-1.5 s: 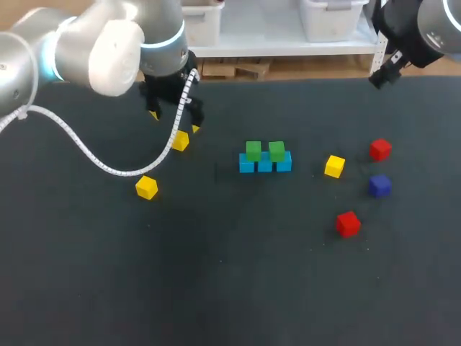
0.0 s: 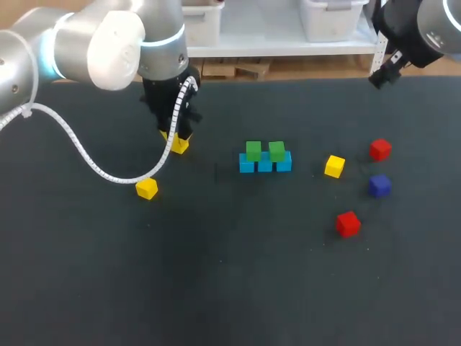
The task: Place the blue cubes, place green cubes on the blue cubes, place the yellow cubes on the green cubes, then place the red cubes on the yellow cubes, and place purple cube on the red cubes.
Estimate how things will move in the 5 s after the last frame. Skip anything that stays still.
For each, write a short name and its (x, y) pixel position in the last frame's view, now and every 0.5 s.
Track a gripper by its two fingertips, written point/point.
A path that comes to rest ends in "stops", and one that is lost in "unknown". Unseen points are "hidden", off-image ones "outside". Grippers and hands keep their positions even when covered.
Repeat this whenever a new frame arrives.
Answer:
yellow cube: (179, 143) (189, 128) (200, 113) (216, 114) (235, 111) (241, 109) (246, 112) (256, 114) (261, 124) (262, 134) (262, 137)
robot's left gripper: (171, 140)/(182, 144) (179, 124)/(187, 131) (192, 98)/(195, 109) (213, 105)/(213, 117) (234, 99)/(234, 111) (240, 99)/(241, 110) (244, 103)/(243, 114) (254, 102)/(254, 112) (261, 119)/(261, 128) (262, 124)/(263, 133) (261, 127)/(261, 137)

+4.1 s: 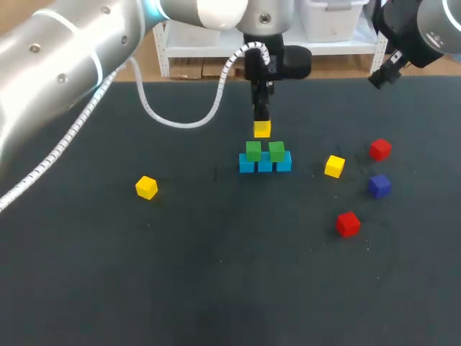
yellow cube: (262, 127) (262, 135) (262, 136) (265, 139) stops
robot's left gripper: (260, 118)/(261, 127) (260, 126)/(262, 135) (261, 126)/(261, 137) (264, 131)/(263, 142) (267, 130)/(266, 140) (264, 130)/(264, 140) (263, 131)/(264, 141) (264, 133)/(264, 142) (263, 131)/(264, 140) (263, 133)/(264, 142) (263, 126)/(264, 149)

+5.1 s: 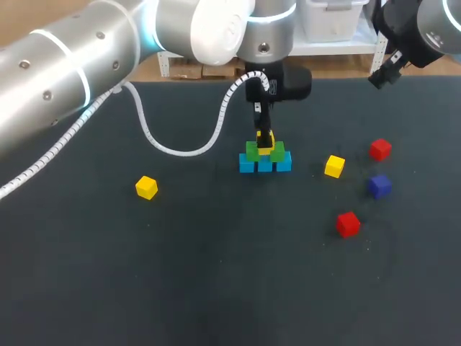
robot's left gripper: (263, 124)/(264, 151) (263, 130)/(264, 146) (263, 132)/(263, 144) (263, 133)/(263, 144) (259, 122)/(260, 150) (237, 124)/(244, 152) (208, 145)/(222, 175) (187, 160)/(200, 193) (178, 154)/(199, 185) (145, 166)/(176, 190) (136, 178)/(166, 199)

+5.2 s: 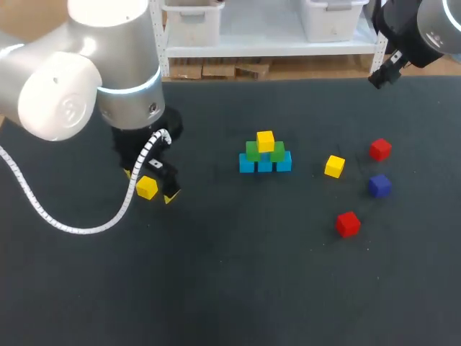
yellow cube: (147, 187) (147, 187) (150, 190) (162, 184) (175, 169) (199, 149) (219, 139) (231, 134) (240, 133) (243, 136) (246, 139)
robot's left gripper: (135, 178)/(167, 199) (131, 180)/(164, 197) (140, 184)/(158, 193) (150, 181)/(160, 188) (167, 160)/(171, 170) (197, 141)/(198, 151) (222, 128)/(222, 138) (232, 125)/(232, 135) (239, 127)/(240, 137) (242, 132)/(242, 142) (245, 131)/(246, 141)

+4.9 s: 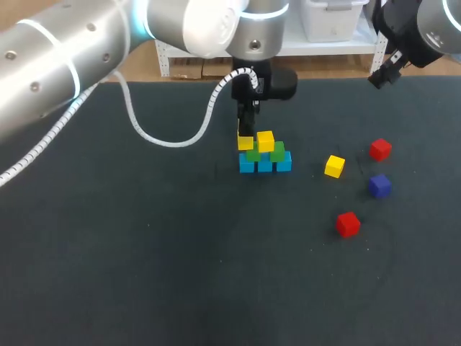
robot's left gripper: (244, 131)/(245, 140) (247, 131)/(247, 140) (248, 132)/(248, 141) (248, 131)/(249, 141) (247, 126)/(248, 147) (231, 114)/(236, 141) (197, 114)/(207, 143) (157, 114)/(175, 145) (130, 98)/(153, 132) (119, 88)/(146, 120) (121, 75)/(150, 107)

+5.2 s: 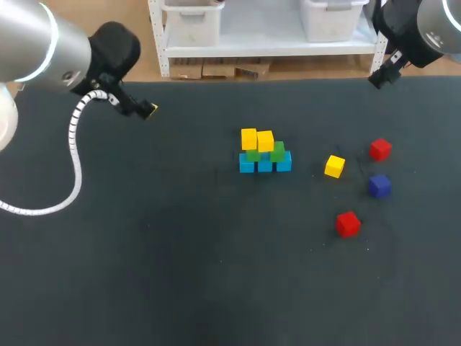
yellow cube: (335, 167) (335, 167) (335, 167) (335, 167) (335, 167) (335, 167) (335, 167) (335, 167) (335, 167) (335, 161) (331, 137)
robot's right gripper: (376, 81)/(406, 49) (376, 81)/(406, 49) (373, 84)/(401, 51) (353, 119)/(374, 84) (340, 150)/(354, 117) (332, 168)/(343, 138) (331, 166)/(341, 139) (331, 170)/(338, 146) (334, 171)/(338, 156) (336, 164)/(338, 155) (334, 138)/(334, 127)

